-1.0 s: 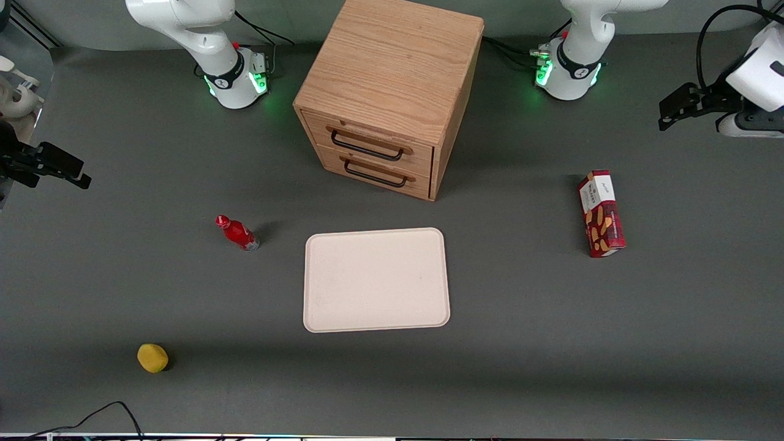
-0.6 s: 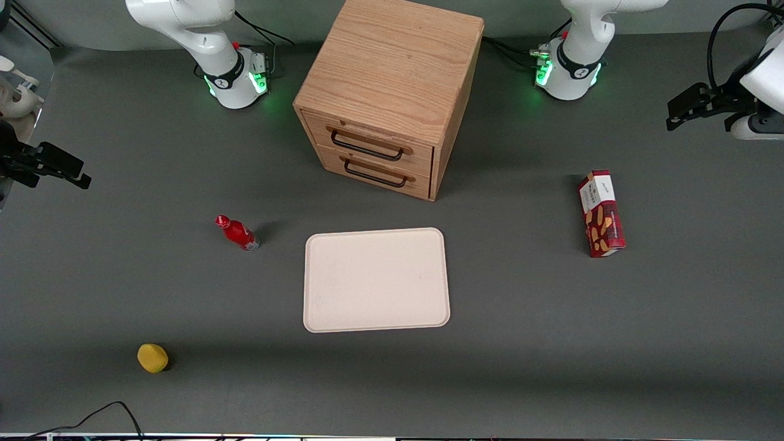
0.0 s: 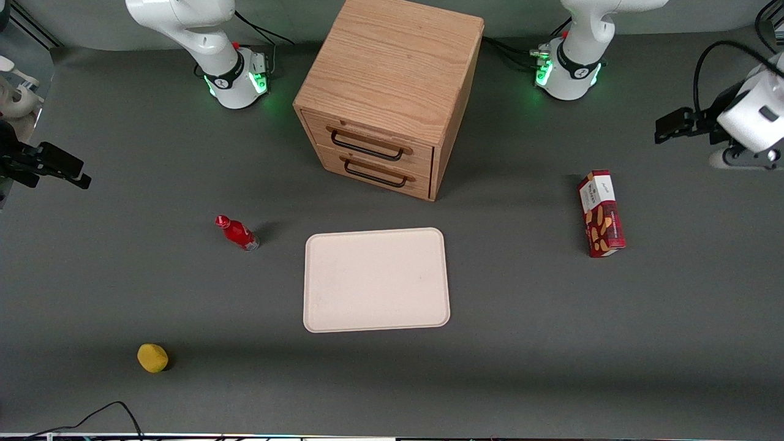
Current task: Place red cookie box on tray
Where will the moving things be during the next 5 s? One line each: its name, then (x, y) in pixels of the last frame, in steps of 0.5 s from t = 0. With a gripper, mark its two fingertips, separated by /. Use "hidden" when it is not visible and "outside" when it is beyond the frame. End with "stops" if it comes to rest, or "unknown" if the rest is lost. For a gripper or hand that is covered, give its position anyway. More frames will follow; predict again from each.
red cookie box: (601, 214) (601, 214) (601, 214) (601, 214) (601, 214) (599, 208) (587, 192) (495, 188) (430, 236) (423, 248) (416, 255)
gripper: (658, 140)/(708, 140) (625, 184)/(667, 184) (603, 217)/(640, 218) (590, 224)/(624, 225) (594, 224)/(612, 224) (599, 218)/(606, 218) (589, 201)/(597, 200) (497, 200)/(504, 197) (440, 250)/(446, 246) (423, 260)/(430, 256) (418, 267)/(425, 264)

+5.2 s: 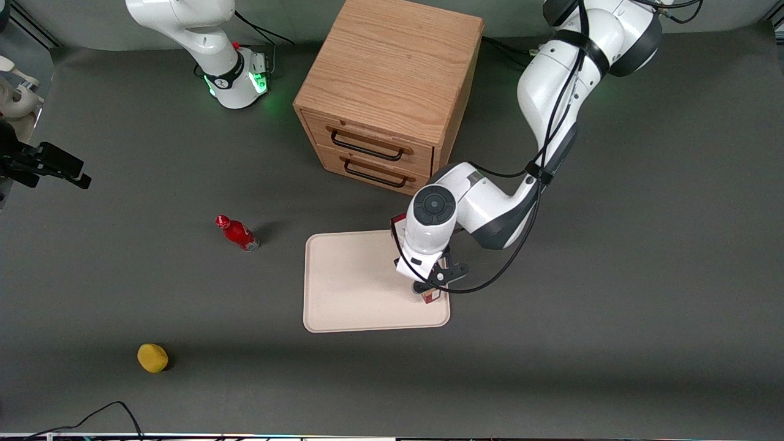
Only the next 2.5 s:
gripper: (417, 269)/(423, 266) (410, 269)/(424, 263) (410, 270)/(442, 257) (454, 227)/(496, 217) (557, 186)/(605, 185) (660, 161)/(710, 166)

